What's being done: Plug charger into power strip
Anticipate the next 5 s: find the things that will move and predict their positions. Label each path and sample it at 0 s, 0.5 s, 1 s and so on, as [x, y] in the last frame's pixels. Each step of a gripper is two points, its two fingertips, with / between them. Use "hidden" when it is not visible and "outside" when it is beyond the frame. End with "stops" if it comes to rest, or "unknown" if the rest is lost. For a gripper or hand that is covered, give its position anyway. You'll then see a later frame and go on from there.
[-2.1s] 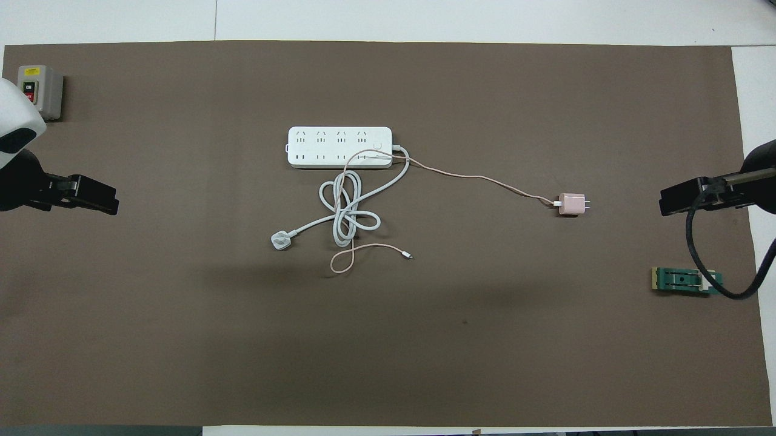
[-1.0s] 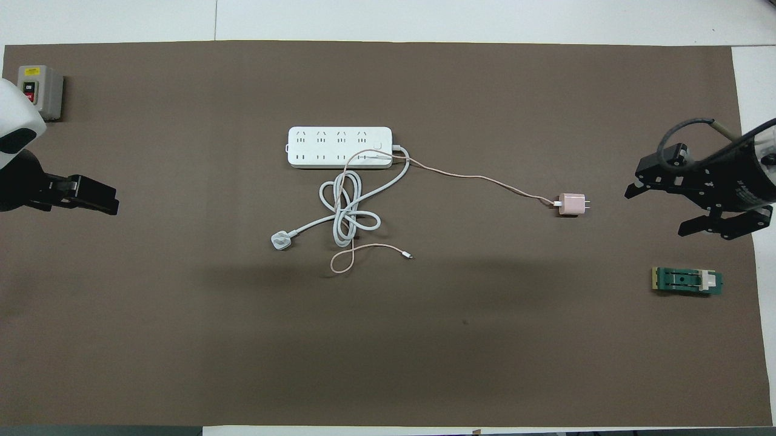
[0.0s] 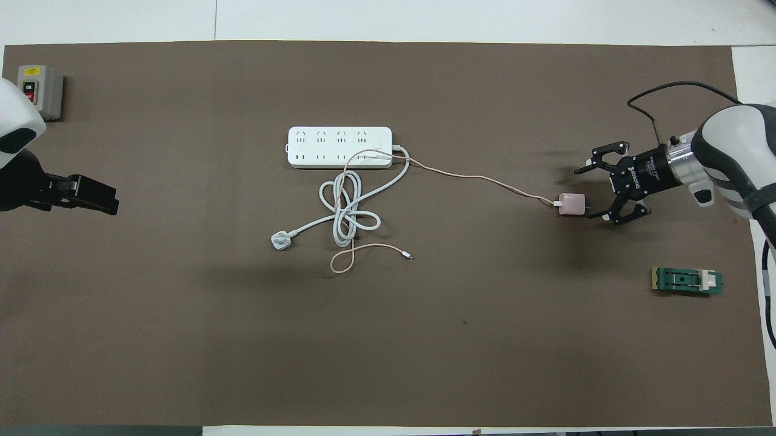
pink charger: [572, 203] [572, 203] [564, 200] [536, 174] [466, 144] [363, 147] [317, 159] [316, 161] [311, 165] stops
robot's left gripper: [111, 207]/[48, 204] [111, 207]/[48, 204] [111, 207]/[48, 204] [111, 207]/[48, 204] [113, 202]/[50, 199] [157, 173]/[117, 184] [198, 151]/[189, 166] [234, 154]/[240, 174] [264, 156]/[273, 174] [284, 162]/[290, 175] [296, 155]/[301, 168]
robot's right gripper: [582, 215]/[570, 174] [575, 218]/[565, 179] [566, 210]/[560, 190] [543, 181]/[537, 159] [435, 150]/[431, 123] [325, 170]/[323, 142] [321, 175]/[320, 148] [316, 178]/[315, 152] stops

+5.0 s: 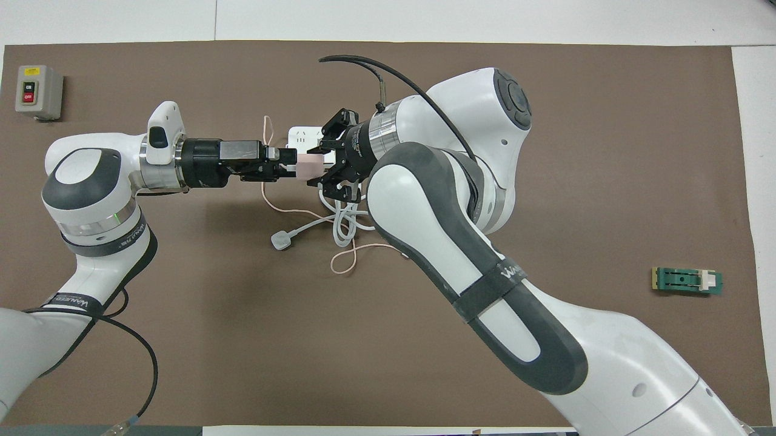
pink charger: [310, 166] [310, 165] [309, 163] [300, 163] [264, 153] [232, 125] hidden hidden hidden hidden hidden
robot's left gripper: [294, 154]/[300, 168] [308, 157]/[311, 168] [312, 161]/[313, 166] [304, 163]/[304, 167] [251, 148]/[245, 146] [234, 125]/[224, 115] [270, 119]/[263, 105] [289, 130]/[285, 116] [288, 140]/[286, 126] [292, 147]/[291, 133] [294, 148]/[293, 135]
robot's right gripper: [312, 180]/[312, 155] [313, 180]/[312, 154] [312, 178]/[312, 152] [333, 174]/[335, 124] [441, 143]/[431, 88] [598, 151]/[550, 121] [694, 151]/[630, 156] [728, 208]/[660, 217] stops

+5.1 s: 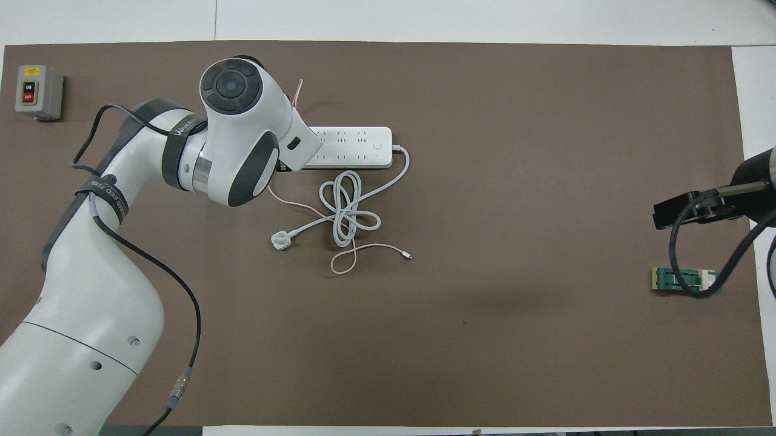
robot's left gripper: [293, 149]/[292, 135] [294, 156]/[294, 142] [298, 161]/[297, 147] [298, 161]/[297, 147] [299, 160]/[299, 147] [299, 160]/[299, 147] [299, 160]/[299, 147] [316, 162]/[314, 141] [302, 133]/[296, 85] [216, 129]/[191, 78] [125, 172]/[73, 141]

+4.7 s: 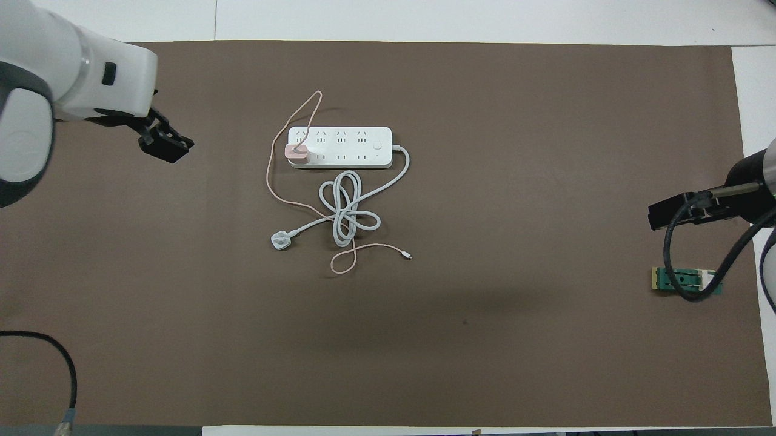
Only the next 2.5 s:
robot's left gripper: [186, 144]/[150, 96] [100, 170]/[38, 159] [95, 171]/[29, 180] [66, 186]/outside [75, 199]/[5, 209] [78, 202]/[9, 209]

